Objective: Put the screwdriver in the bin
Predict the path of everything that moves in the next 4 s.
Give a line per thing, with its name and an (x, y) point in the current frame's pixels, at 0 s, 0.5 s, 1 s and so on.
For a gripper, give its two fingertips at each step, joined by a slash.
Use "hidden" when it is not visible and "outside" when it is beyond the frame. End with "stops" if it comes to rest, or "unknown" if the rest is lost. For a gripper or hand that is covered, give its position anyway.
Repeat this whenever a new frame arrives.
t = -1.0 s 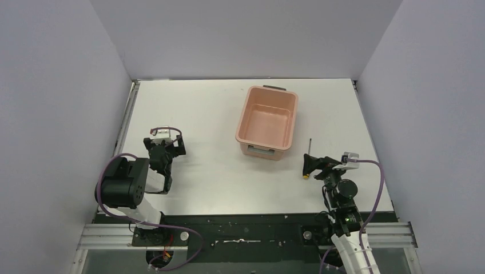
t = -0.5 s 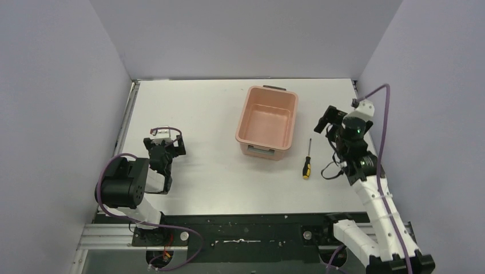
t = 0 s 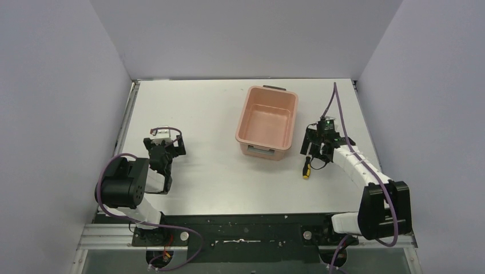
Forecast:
black and yellow screwdriver: (308, 159) (312, 157) (318, 118) (278, 117) (265, 124) hidden (271, 132) stops
right gripper: (302, 152)/(329, 160) (309, 161)/(315, 162) (314, 121)/(321, 122) (275, 120)/(281, 121) (261, 130)/(271, 130) (257, 138)/(277, 138) (261, 115)/(296, 115) (304, 145)/(344, 149) (310, 160)/(347, 170)

